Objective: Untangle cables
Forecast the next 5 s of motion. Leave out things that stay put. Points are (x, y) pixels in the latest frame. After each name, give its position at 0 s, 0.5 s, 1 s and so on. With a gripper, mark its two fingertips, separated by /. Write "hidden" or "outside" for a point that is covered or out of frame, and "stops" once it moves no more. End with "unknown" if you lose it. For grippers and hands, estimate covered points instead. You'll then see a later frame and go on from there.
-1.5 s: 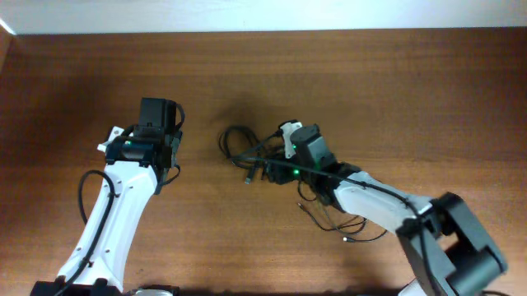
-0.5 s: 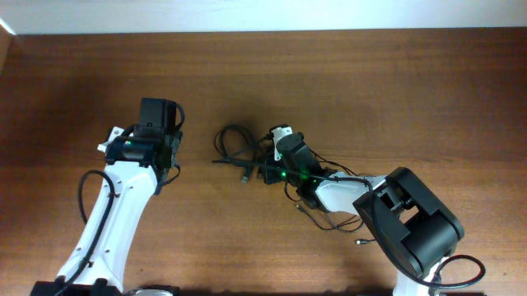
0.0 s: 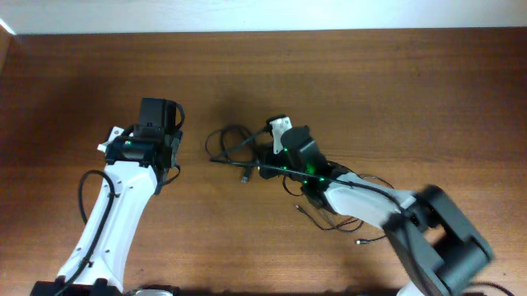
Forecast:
long black cable: (293, 178) (297, 175) (301, 173) (301, 174) (301, 176) (297, 171) (291, 167) (290, 161) (294, 156) (303, 161) (292, 161)
thick black USB cable: (277, 164) (284, 166) (292, 167) stops
robot's left gripper: (147, 179)/(162, 140) (172, 143)/(202, 118) (210, 123)/(234, 125) (211, 103)/(243, 120) (233, 106)/(251, 134) (235, 113)/(235, 113) (189, 102)/(189, 102) (180, 90)/(180, 90) (213, 80)/(213, 80) (241, 94)/(241, 94) (214, 89)/(214, 89)
robot's right gripper: (253, 148)/(253, 148) (274, 98)/(274, 98) (281, 129)/(282, 129) (287, 126)/(287, 126) (255, 135)/(255, 135) (239, 156)/(265, 124) (270, 139)/(304, 144) (274, 124)/(296, 147) (272, 98)/(270, 133) (303, 86)/(293, 121) (346, 94)/(343, 129)

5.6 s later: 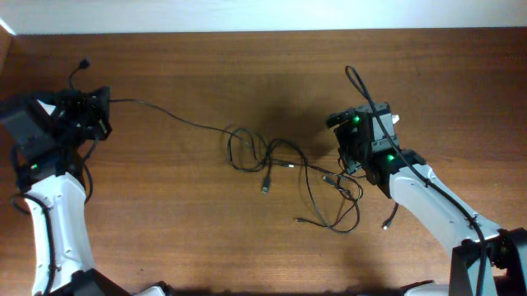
long black cable: (245, 157) (221, 162) (221, 162) (220, 161) (217, 157) (215, 150) (217, 144) (223, 140) (225, 125) (226, 109) (237, 112)
thin black cable: (293, 168) (291, 167) (291, 167) (291, 167) (291, 167) (290, 164) (289, 160) (293, 156) (302, 148) (311, 140) (315, 140)
thick black USB cable: (291, 166) (288, 166) (288, 166) (288, 166) (288, 166) (288, 165) (287, 164) (292, 161) (303, 156) (313, 151) (316, 151)
robot's left gripper: (108, 90)/(108, 90) (57, 118)/(57, 118) (59, 121)/(59, 121) (60, 121)/(60, 121) (56, 108)/(56, 108) (52, 103)/(52, 103) (57, 103)/(57, 103) (73, 96)/(73, 96) (68, 88)/(68, 88) (72, 90)/(72, 90) (80, 116)/(80, 116)
robot's right gripper: (330, 116)/(343, 149) (318, 127)/(347, 141) (303, 169)/(330, 153) (304, 180)/(329, 162) (307, 179)/(335, 164) (333, 169)/(361, 165) (369, 148)/(403, 157) (307, 147)/(338, 137) (325, 141)/(362, 136) (393, 109)/(430, 121) (425, 57)/(466, 80)

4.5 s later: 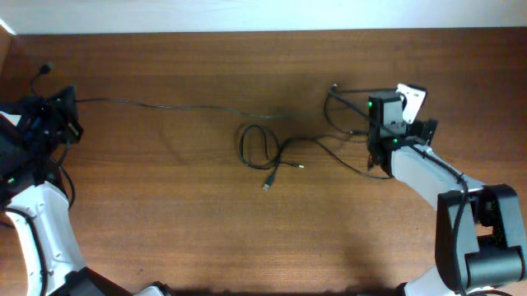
long black cable: (226, 109) (237, 112) (247, 114) (255, 116) (255, 116) (255, 116) (262, 108) (285, 79) (305, 61) (322, 63) (344, 72)
thick black USB cable: (313, 151) (316, 151) (320, 151) (323, 151) stops
robot's left gripper: (72, 90)/(72, 90) (80, 116)/(80, 116) (73, 108)/(73, 108) (99, 102)/(99, 102) (98, 107)/(98, 107) (99, 108)/(99, 108) (102, 114)/(102, 114) (134, 80)/(134, 80) (173, 57)/(173, 57) (163, 47)/(163, 47) (197, 63)/(197, 63)
robot's right gripper: (393, 109)/(430, 121) (425, 57)/(466, 80) (486, 69)/(525, 99) (396, 90)/(431, 100) (363, 99)/(392, 90) (366, 102)/(387, 94) (391, 94)/(391, 94) (444, 56)/(444, 56) (496, 54)/(496, 55) (500, 64)/(500, 64) outside

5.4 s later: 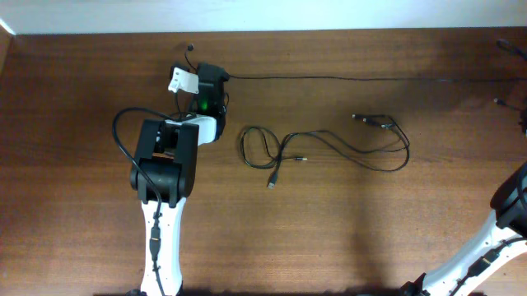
long black cable: (356, 79) (357, 86) (357, 94) (358, 100) (360, 101) (362, 102) (360, 94) (357, 88) stops
robot's left gripper: (205, 63)/(205, 63) (201, 71)/(205, 56) (209, 69)/(218, 42) (183, 83)/(206, 55) (195, 84)/(224, 64) (215, 124)/(245, 106) (223, 120)/(254, 105) (236, 67)/(263, 53) (233, 90)/(260, 74) (227, 95)/(256, 79) (223, 94)/(253, 80)
robot's right gripper: outside outside outside outside (515, 91)/outside (512, 94)/outside (511, 94)/outside (509, 93)/outside (488, 100)/(524, 113) (453, 105)/(487, 111) (398, 118)/(426, 104)

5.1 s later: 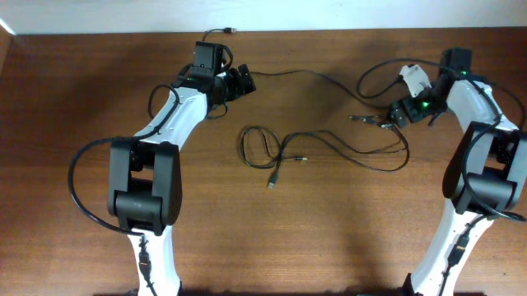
long black cable: (357, 86) (357, 76) (357, 73) stops
thin black cable: (321, 140) (321, 140) (321, 140) (321, 140) (321, 140) (321, 140) (321, 140) (323, 144) (352, 113) (371, 101) (369, 105)
robot's left gripper: (223, 94)/(253, 80) (222, 94)/(252, 80) (222, 94)/(252, 80) (196, 108)/(232, 92) (179, 130)/(219, 115) (178, 130)/(218, 115) (178, 130)/(218, 116) (178, 130)/(218, 116) (178, 132)/(218, 118) (180, 133)/(220, 118) (216, 135)/(254, 122)
robot's right gripper: (387, 116)/(414, 101) (381, 83)/(412, 74) (389, 86)/(421, 80) (405, 114)/(443, 114) (373, 125)/(409, 129) (377, 136)/(406, 144) (374, 146)/(396, 155) (385, 152)/(386, 152) (410, 85)/(410, 85) (422, 47)/(422, 47) (431, 48)/(431, 48)

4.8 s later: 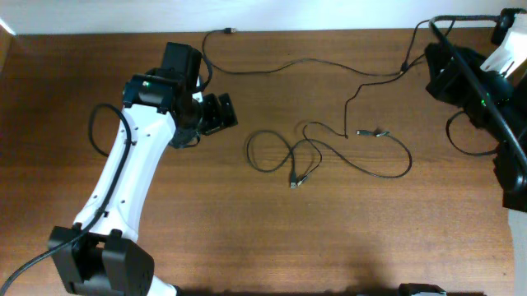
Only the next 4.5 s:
thin black cable: (366, 103) (372, 109) (372, 109) (372, 109) (372, 108) (374, 108) (374, 108) (372, 109) (365, 114) (358, 118)
robot's left gripper: (195, 135)/(233, 119) (235, 126)/(277, 131) (279, 140)/(308, 164) (306, 147)/(328, 178) (309, 161)/(323, 183) (316, 168)/(316, 168) (312, 132)/(312, 132) (234, 84)/(234, 84) (219, 77)/(219, 77) (220, 82)/(220, 82)
robot's right gripper: (428, 49)/(428, 49) (430, 51)/(430, 51) (434, 60)/(435, 60) (431, 62)/(431, 63) (436, 65)/(436, 65) (440, 69)/(440, 69) (463, 74)/(463, 74) (466, 87)/(466, 87) (460, 110)/(460, 110) (466, 110)/(467, 110)

